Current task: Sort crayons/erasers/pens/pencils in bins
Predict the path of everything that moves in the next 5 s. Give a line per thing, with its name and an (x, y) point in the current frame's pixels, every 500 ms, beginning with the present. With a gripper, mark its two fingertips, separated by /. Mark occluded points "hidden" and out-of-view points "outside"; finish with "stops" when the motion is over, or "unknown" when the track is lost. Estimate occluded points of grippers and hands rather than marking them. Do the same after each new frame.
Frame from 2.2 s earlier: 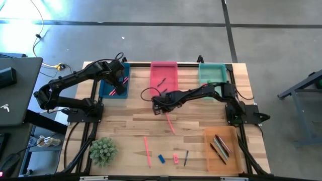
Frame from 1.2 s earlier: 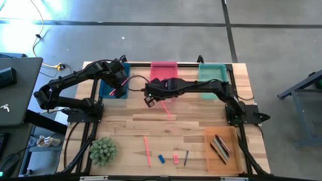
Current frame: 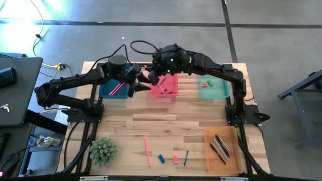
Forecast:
pink pencil: (154, 81) (148, 76) (146, 75) (147, 75) (146, 76) (136, 76) (125, 73) hidden (113, 82) stops
robot's left gripper: (152, 83)/(151, 89) (155, 81)/(154, 86) (155, 82)/(155, 84) (155, 82)/(155, 83) (153, 83)/(153, 83) (139, 80)/(140, 81) (120, 79)/(120, 79) (117, 83)/(118, 83) (115, 86)/(116, 86) (114, 86)/(116, 87) (113, 85)/(115, 87)
robot's right gripper: (146, 69)/(147, 68) (141, 65)/(141, 65) (141, 67)/(141, 67) (141, 67)/(141, 67) (146, 67)/(148, 63) (155, 73)/(157, 68) (156, 74)/(159, 69) (156, 77)/(158, 73) (155, 82)/(158, 77) (157, 89)/(160, 84) (158, 99)/(161, 94)

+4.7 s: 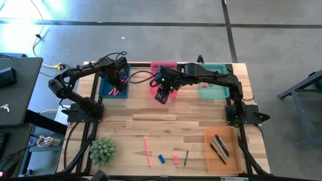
robot's left gripper: (114, 86)/(116, 87) (113, 85)/(115, 86) (119, 82)/(121, 84) (128, 88)/(129, 90) (127, 93)/(128, 95) (127, 99)/(129, 102) (124, 100)/(125, 103) stops
robot's right gripper: (158, 93)/(161, 88) (161, 106)/(164, 101) (167, 122)/(170, 116) (171, 136)/(174, 131) (177, 150)/(182, 145) (174, 154)/(180, 151) (174, 160)/(180, 157) (173, 161)/(179, 158) (174, 162)/(179, 160) (174, 163)/(177, 161) (174, 163)/(176, 162)

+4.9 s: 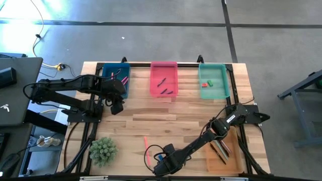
robot's left gripper: (123, 100)/(124, 103) (123, 100)/(124, 103) (121, 99)/(122, 102) (120, 99)/(120, 101) (120, 99)/(120, 101) (120, 99)/(120, 101) (120, 98)/(120, 101) (122, 98)/(122, 100) (131, 96)/(132, 98) (133, 99)/(134, 102) (135, 108)/(136, 110)
robot's right gripper: (174, 163)/(176, 162) (171, 161)/(173, 161) (163, 148)/(165, 148) (165, 124)/(167, 124) (165, 112)/(167, 111) (165, 102)/(167, 101) (170, 86)/(171, 85) (200, 84)/(202, 83) (212, 85)/(214, 84) stops

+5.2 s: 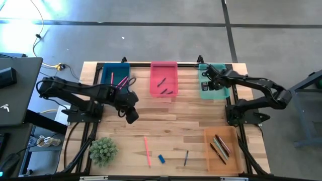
robot's left gripper: (135, 110)/(136, 113) (135, 115)/(137, 117) (135, 118)/(136, 121) (136, 119)/(136, 124) (142, 121)/(140, 126) (145, 120)/(142, 125) (148, 122)/(145, 127) (147, 133)/(144, 136) (148, 138)/(144, 141) stops
robot's right gripper: (211, 87)/(212, 87) (211, 88)/(213, 88) (210, 89)/(215, 88) (206, 83)/(210, 82) (203, 83)/(207, 82) (198, 88)/(202, 88) (196, 91)/(200, 91) stops

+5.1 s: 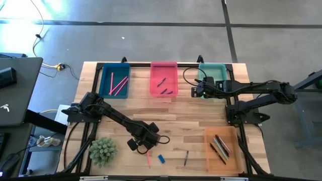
pink pencil: (147, 152) (148, 146) (149, 139) (149, 131) (138, 97) (128, 79) (121, 77) (116, 78) (117, 81) (119, 84) (120, 86)
robot's left gripper: (147, 138)/(144, 140) (145, 139)/(144, 139) (141, 136)/(141, 137) (141, 125)/(141, 126) (137, 97)/(137, 97) (122, 83)/(123, 84) (113, 86)/(113, 87) (110, 87)/(110, 87) (111, 89)/(112, 90) (111, 90)/(113, 91) (111, 83)/(114, 86)

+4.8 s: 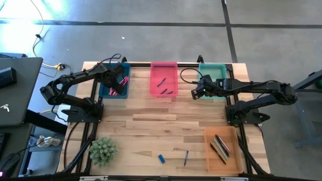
robot's left gripper: (111, 87)/(114, 89) (114, 79)/(117, 81) (124, 82)/(127, 85) (124, 89)/(125, 93) (118, 89)/(120, 93) stops
robot's right gripper: (196, 90)/(200, 89) (186, 94)/(190, 93) (180, 94)/(183, 93) (173, 109)/(176, 107) (176, 131)/(180, 131) (181, 146)/(185, 146) (182, 153)/(186, 154) (184, 156)/(188, 157) (185, 156)/(189, 157) (187, 156)/(188, 156) (183, 154)/(183, 154)

